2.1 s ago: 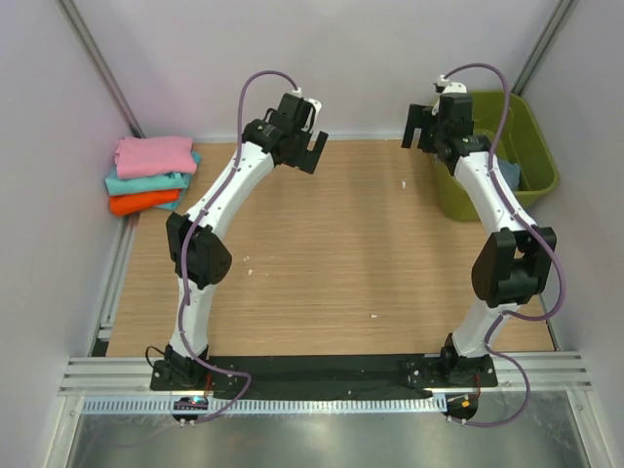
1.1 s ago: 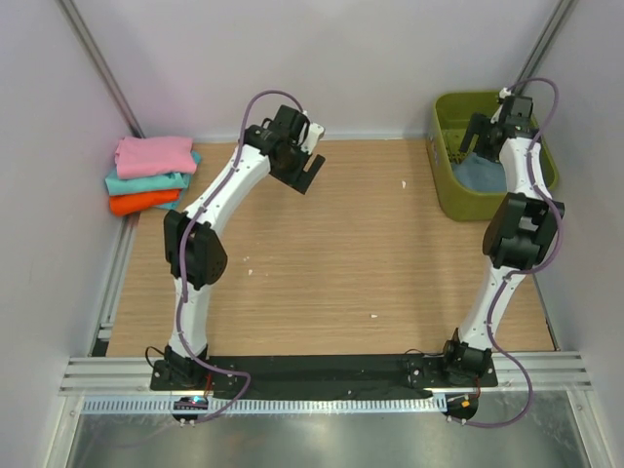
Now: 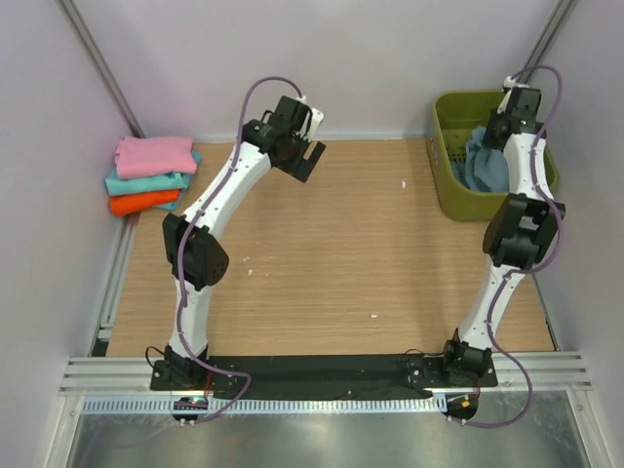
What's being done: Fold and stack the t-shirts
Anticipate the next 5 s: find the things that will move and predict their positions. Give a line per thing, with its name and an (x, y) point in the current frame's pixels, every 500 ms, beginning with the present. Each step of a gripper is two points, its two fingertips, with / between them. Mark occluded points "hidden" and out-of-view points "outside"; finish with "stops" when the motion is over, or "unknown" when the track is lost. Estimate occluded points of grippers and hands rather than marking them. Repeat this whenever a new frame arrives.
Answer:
grey-blue t-shirt: (487, 165) (410, 193) (334, 222) (288, 243) stops
robot's left gripper: (274, 158)/(302, 175) (207, 147)/(240, 149) (208, 181)/(240, 183) (211, 205)/(239, 208) (225, 262)/(242, 275) (212, 254)/(233, 267) (205, 252)/(228, 264) (205, 254)/(228, 266) (204, 255)/(228, 265) (204, 256)/(228, 266) (211, 245)/(234, 256)
robot's right gripper: (486, 143)/(487, 143) (453, 77)/(454, 77) (361, 88)/(362, 87) (362, 186)/(392, 169) (338, 265)/(349, 235) (333, 292)/(333, 267) (326, 289)/(326, 267) (328, 296)/(328, 276) (322, 288)/(322, 277) (308, 222)/(308, 222) (327, 169)/(327, 169)

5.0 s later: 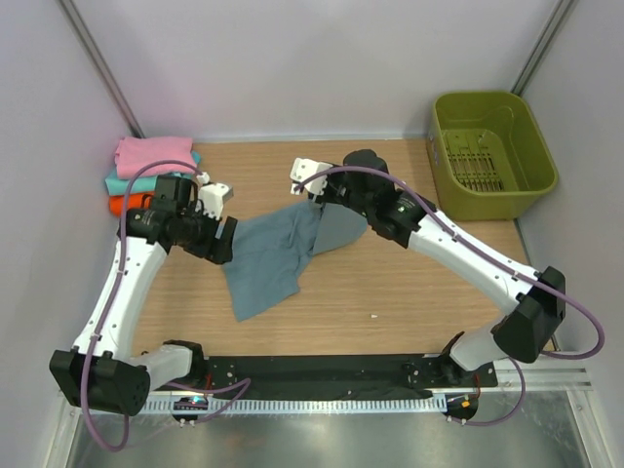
grey-blue t-shirt: (287, 248) (293, 245) (302, 245) (303, 246) (303, 246) (303, 246) (305, 242) (309, 231) (364, 214) (373, 224) (373, 224)
robot's left gripper: (208, 246)/(232, 257) (222, 256)/(241, 269) (203, 248)/(228, 259) (140, 236)/(175, 237) (128, 240)/(164, 238) (128, 241)/(165, 238) (129, 241)/(165, 238) (132, 242)/(168, 237) (144, 237)/(178, 232) stops
robot's right gripper: (326, 172)/(326, 172) (357, 151)/(357, 151) (361, 183)/(376, 160) (273, 242)/(280, 220) (241, 257)/(247, 236) (241, 258)/(244, 246) (248, 253)/(248, 253) (259, 168)/(259, 168) (400, 168)/(423, 147) (352, 196)/(366, 179) (378, 256)/(390, 245)

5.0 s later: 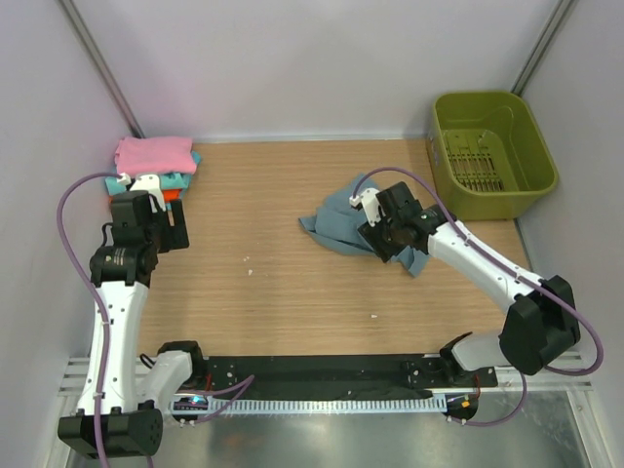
grey-blue t-shirt: (373, 224) (373, 224) (373, 224) (373, 224) (373, 224) (376, 216) (379, 210) stops
robot's left gripper: (146, 236)/(180, 232) (145, 238)/(179, 233) (144, 239)/(179, 234) (144, 239)/(179, 234) (162, 240)/(194, 237) (210, 238)/(232, 238) (278, 214)/(294, 217) (309, 211)/(318, 222) (299, 216)/(304, 228) (306, 224)/(310, 236) (309, 225)/(312, 236)
robot's right gripper: (377, 254)/(389, 243) (382, 268)/(392, 258) (384, 265)/(394, 257) (389, 262)/(393, 259) (387, 226)/(387, 226) (380, 148)/(380, 148) (401, 123)/(401, 123) (421, 136)/(421, 136) (423, 141)/(423, 141) (427, 141)/(427, 141) (430, 144)/(430, 144)

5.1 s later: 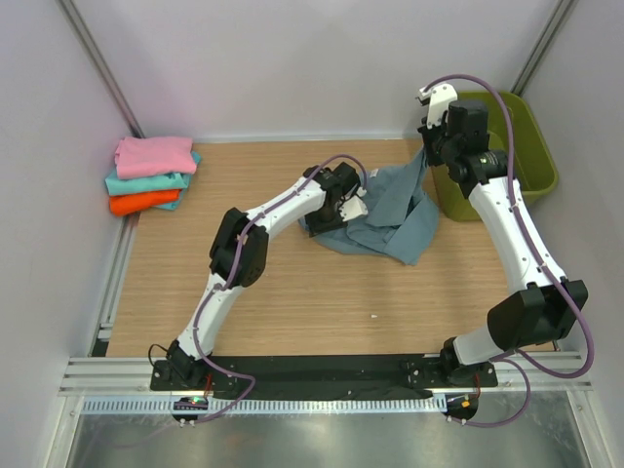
grey-blue t-shirt: (383, 212) (383, 212) (384, 212) (384, 208) (377, 180) (342, 144) (332, 198) (329, 265) (317, 251) (312, 261) (312, 262)
robot's left gripper: (309, 226)/(313, 236) (308, 223)/(311, 233) (307, 220)/(310, 228) (308, 227)/(308, 227) (266, 144)/(266, 144) (214, 101)/(214, 101) (131, 93)/(131, 93) (202, 201)/(202, 201) (201, 198)/(201, 198) (205, 200)/(205, 200) (209, 206)/(210, 206)
robot's right gripper: (430, 145)/(430, 145) (433, 147)/(433, 147) (437, 150)/(437, 150) (438, 150)/(438, 150) (457, 91)/(457, 91) (493, 58)/(493, 58) (548, 61)/(548, 61) (432, 196)/(432, 196) (435, 205)/(435, 205) (425, 182)/(443, 180) (377, 230)/(387, 225)

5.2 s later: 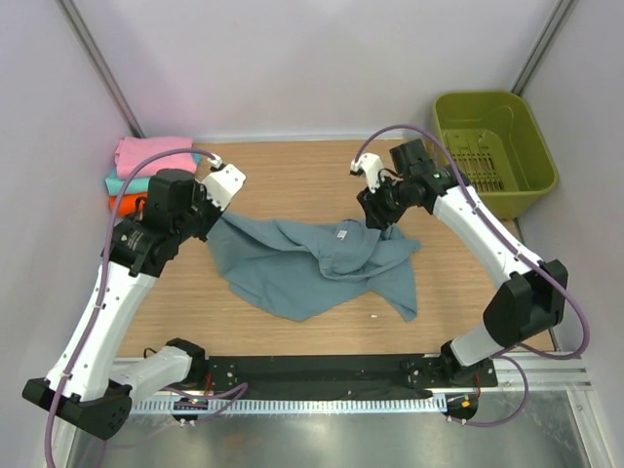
grey-blue t-shirt: (312, 262) (312, 262) (311, 262) (309, 261) (308, 261) (308, 261) (308, 261) (308, 252) (308, 244) stops
robot's left gripper: (210, 211)/(210, 211) (206, 210)/(206, 210) (200, 208)/(200, 208) (196, 207)/(196, 207) (196, 205)/(196, 205) (197, 205)/(197, 206) (195, 205)/(195, 206) (195, 205)/(195, 205) (199, 205)/(199, 205) (202, 205)/(202, 205) (204, 201)/(204, 201)
robot's right gripper: (368, 226)/(376, 216) (406, 270)/(409, 252) (411, 246)/(416, 229) (395, 252)/(398, 233) (369, 270)/(370, 254) (359, 281)/(359, 265) (359, 277)/(359, 274) (370, 138)/(386, 125) (385, 205)/(400, 195) (393, 208)/(404, 203) (393, 205)/(402, 202)

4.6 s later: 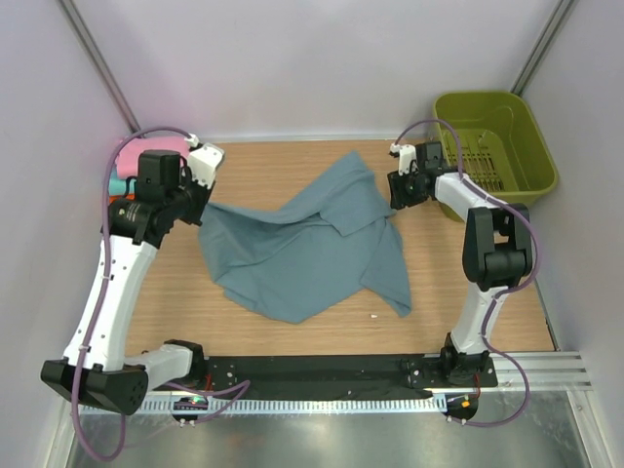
grey-blue t-shirt: (309, 246) (309, 246) (309, 246) (309, 246) (304, 242) (307, 211) (330, 195) (330, 212) (330, 226) (345, 207) (335, 257)
robot's left gripper: (203, 205)/(203, 205) (204, 201)/(204, 201) (205, 199)/(205, 199) (203, 198)/(203, 198) (197, 184)/(197, 184) (183, 119)/(183, 119) (151, 116)/(151, 116) (104, 106)/(104, 106) (149, 97)/(150, 97) (95, 122)/(95, 122) (61, 165)/(61, 165)
robot's right gripper: (392, 206)/(403, 202) (392, 208)/(401, 205) (389, 214)/(397, 211) (389, 214)/(390, 214) (397, 162)/(397, 162) (431, 93)/(431, 93) (529, 62)/(529, 62) (600, 55)/(600, 55) (512, 21)/(512, 21) (570, 67)/(570, 67) outside

